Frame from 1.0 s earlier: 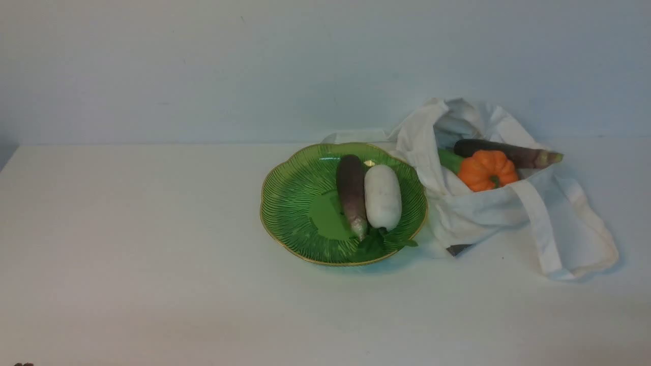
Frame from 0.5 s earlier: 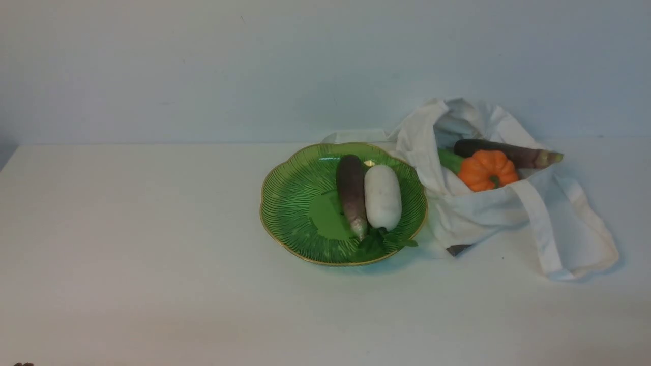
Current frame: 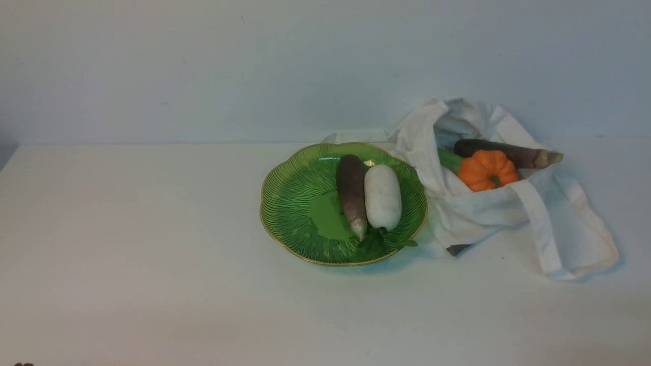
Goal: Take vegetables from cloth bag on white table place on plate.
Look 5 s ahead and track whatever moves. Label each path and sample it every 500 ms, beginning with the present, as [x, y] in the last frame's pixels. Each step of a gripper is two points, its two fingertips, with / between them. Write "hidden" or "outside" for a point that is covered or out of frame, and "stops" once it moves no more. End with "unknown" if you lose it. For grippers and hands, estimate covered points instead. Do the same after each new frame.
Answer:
small orange pumpkin: [488, 173] [488, 173] [488, 173] [488, 173] [488, 173] [488, 173] [488, 173] [488, 168] [488, 157] [441, 166] [363, 190]
robot's right gripper: outside outside outside outside [602, 176]/[621, 172] [497, 169]/[540, 162] [482, 157]/[522, 145] [465, 179]/[501, 169] [473, 171]/[506, 162] [409, 150]/[438, 145] [336, 185]/[366, 176]

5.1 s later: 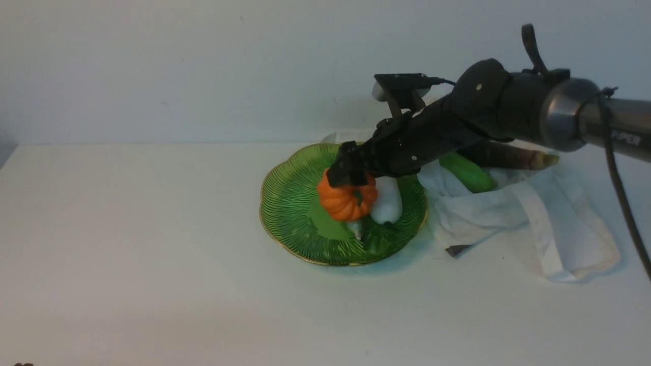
small orange pumpkin: [347, 194] [300, 223] stops
robot's right gripper: [334, 185]/[368, 176] [358, 139]/[393, 120] outside outside outside outside outside outside outside stops

